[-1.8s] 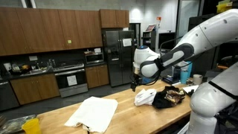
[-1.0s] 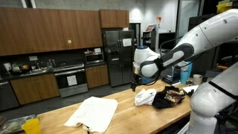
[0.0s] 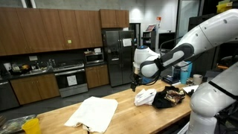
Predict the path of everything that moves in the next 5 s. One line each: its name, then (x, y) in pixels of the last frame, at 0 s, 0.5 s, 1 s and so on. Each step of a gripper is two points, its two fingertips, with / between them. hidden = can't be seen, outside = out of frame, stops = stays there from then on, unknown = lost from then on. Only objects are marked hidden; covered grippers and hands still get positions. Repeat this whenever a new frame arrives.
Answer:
gripper: (139, 85)/(134, 91) (139, 85)/(134, 91) (147, 84)/(141, 91) (156, 78)/(149, 82) (156, 82)/(148, 85) (155, 82)/(147, 84) (155, 82)/(147, 84) (155, 82)/(147, 84) (155, 82)/(147, 84) (156, 83)/(148, 85) (158, 90)/(150, 92)

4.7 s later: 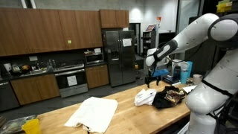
white cloth with black trim: (145, 98) (145, 98) (145, 98) (145, 99) (145, 98) (141, 93) (132, 93) (122, 97) (112, 101) (108, 104) (107, 107)
gripper: (157, 86)/(149, 88) (158, 93)/(149, 94) (155, 99)/(147, 100) (150, 101)/(147, 101) (146, 98)/(146, 98) (135, 81)/(135, 81) (120, 76)/(120, 77) (118, 78)/(118, 78) (100, 80)/(100, 80) (62, 82)/(62, 82) (61, 80)/(61, 80)

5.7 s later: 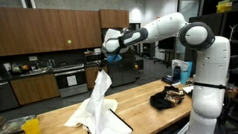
white cloth with black trim: (105, 110) (114, 111) (114, 117) (111, 120) (106, 124) stops
gripper: (100, 71)/(100, 71) (110, 81)/(110, 81) (104, 97)/(104, 97) (96, 105)/(95, 105) (97, 103)/(94, 106) (106, 81)/(99, 83) (129, 69)/(124, 72) (149, 68)/(146, 70) (147, 70)/(145, 72) (163, 74)/(163, 78) (168, 77)/(166, 81)

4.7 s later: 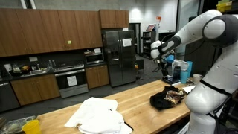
gripper: (168, 75)/(167, 79) (164, 78)/(163, 82) (162, 84)/(162, 89) (162, 86)/(162, 91) (162, 91)/(164, 96) (162, 93)/(163, 97) (159, 92)/(158, 93) (154, 88)/(153, 89) (154, 88)/(153, 89) (156, 87)/(156, 92) (160, 89)/(160, 94)

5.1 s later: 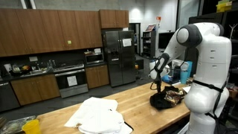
black printed t-shirt: (167, 98) (167, 98) (160, 96) (154, 94) (147, 92) (141, 96) (134, 99) (127, 104) (117, 111) (116, 114) (116, 115)
gripper: (160, 90)/(160, 95) (161, 94)/(161, 96) (160, 95)/(160, 95) (152, 85)/(152, 86) (148, 67)/(148, 67) (148, 68)/(148, 68) (138, 71)/(138, 71) (115, 78)/(115, 78) (98, 92)/(98, 92) (102, 94)/(101, 94) (105, 103)/(104, 104)

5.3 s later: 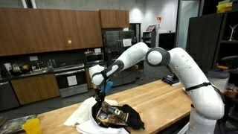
gripper: (104, 103)/(102, 105) (102, 101)/(99, 105) (98, 86)/(91, 92) (113, 89)/(107, 95) (124, 88)/(119, 94) (124, 88)/(119, 94) (122, 93)/(117, 99) (111, 110)/(104, 114) (111, 107)/(104, 111) (110, 94)/(104, 97) (111, 101)/(103, 102)

